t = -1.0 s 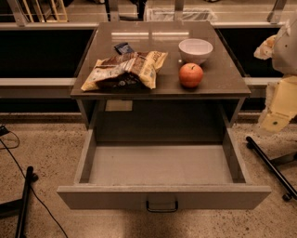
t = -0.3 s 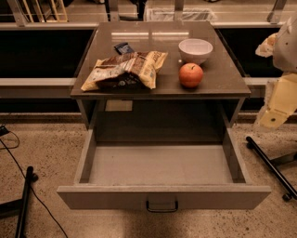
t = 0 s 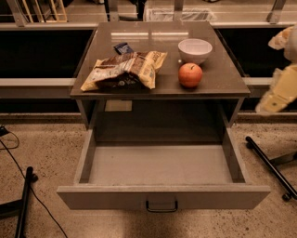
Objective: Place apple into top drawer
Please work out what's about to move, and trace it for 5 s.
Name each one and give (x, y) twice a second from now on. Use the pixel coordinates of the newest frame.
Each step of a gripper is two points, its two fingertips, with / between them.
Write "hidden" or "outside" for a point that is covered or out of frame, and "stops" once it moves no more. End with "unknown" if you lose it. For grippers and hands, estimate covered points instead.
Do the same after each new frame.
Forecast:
red apple: (191, 75) (191, 75) (191, 75) (190, 75) (187, 75) (185, 76) (185, 79) (192, 88) (190, 102) (175, 112) (155, 127)
robot gripper: (258, 112)/(269, 45) (230, 101)/(251, 56) (215, 99)/(239, 64) (203, 99)/(225, 67) (183, 93)/(202, 67) (171, 88)/(186, 67) (174, 86)/(184, 70) (182, 97)/(192, 77) (181, 113)/(190, 91) (166, 123)/(175, 101) (147, 139)/(153, 115)

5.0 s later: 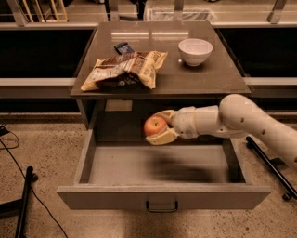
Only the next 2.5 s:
red apple: (155, 127) (145, 140) (145, 152) (151, 155) stops
robot gripper: (147, 139)/(153, 115) (138, 152)/(141, 128) (139, 165)/(139, 141) (147, 173)/(147, 139) (153, 178)/(151, 132) (156, 178)/(153, 129)

